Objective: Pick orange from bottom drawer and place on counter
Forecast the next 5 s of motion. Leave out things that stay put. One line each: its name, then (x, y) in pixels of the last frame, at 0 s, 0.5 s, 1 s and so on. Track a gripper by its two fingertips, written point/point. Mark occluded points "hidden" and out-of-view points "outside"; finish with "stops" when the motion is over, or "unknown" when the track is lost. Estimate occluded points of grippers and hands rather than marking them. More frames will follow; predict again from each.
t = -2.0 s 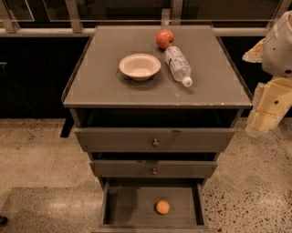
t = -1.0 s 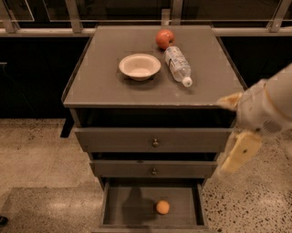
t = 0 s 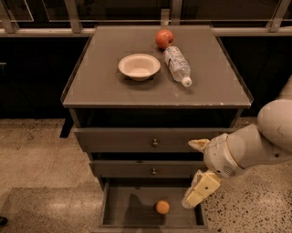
robot gripper with yellow fingers: (189, 143)/(185, 205) (195, 162)/(184, 223) (197, 174)/(183, 231) (198, 177)/(183, 231) (202, 182)/(183, 231) (198, 184)/(179, 230) (195, 189)/(177, 231) (190, 191)/(172, 231) (185, 192)/(168, 230) (181, 193)/(163, 228) (180, 192)/(162, 225)

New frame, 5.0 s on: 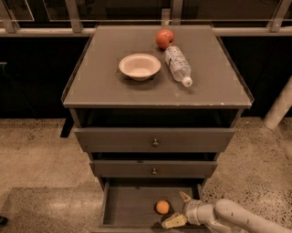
orange: (162, 207) (162, 207) (162, 207) (162, 207) (162, 207) (162, 207) (162, 207) (164, 204) (164, 203) (166, 202) (172, 200)
robot gripper with yellow fingers: (180, 192)/(162, 225) (182, 191)/(165, 221) (184, 190)/(166, 218) (178, 190)/(161, 217) (174, 191)/(156, 216) (174, 191)/(155, 215) (169, 193)/(154, 212) (165, 196)/(156, 208) (164, 197)/(157, 207) (165, 195)/(158, 206) (171, 192)/(166, 205)

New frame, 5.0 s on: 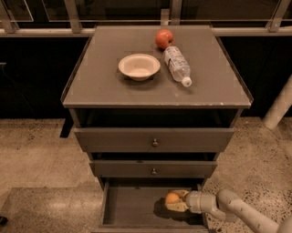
orange: (172, 200) (175, 199) (174, 195) (176, 192) (183, 188) (200, 179) (206, 174) (216, 158) (227, 139) (227, 122) (227, 106)
robot gripper with yellow fingers: (171, 192)/(166, 205) (173, 191)/(167, 205) (172, 187)/(167, 202) (173, 184)/(170, 200) (178, 178)/(177, 197) (195, 168)/(193, 188) (200, 163)/(199, 184) (210, 147)/(209, 168) (220, 127)/(219, 149) (221, 110)/(219, 133) (221, 94)/(218, 117)

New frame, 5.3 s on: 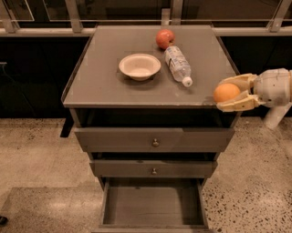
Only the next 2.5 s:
orange: (227, 95) (220, 87) (218, 82) stops
robot gripper with yellow fingers: (221, 83)/(218, 106) (215, 76)/(211, 97) (213, 71)/(208, 91) stops

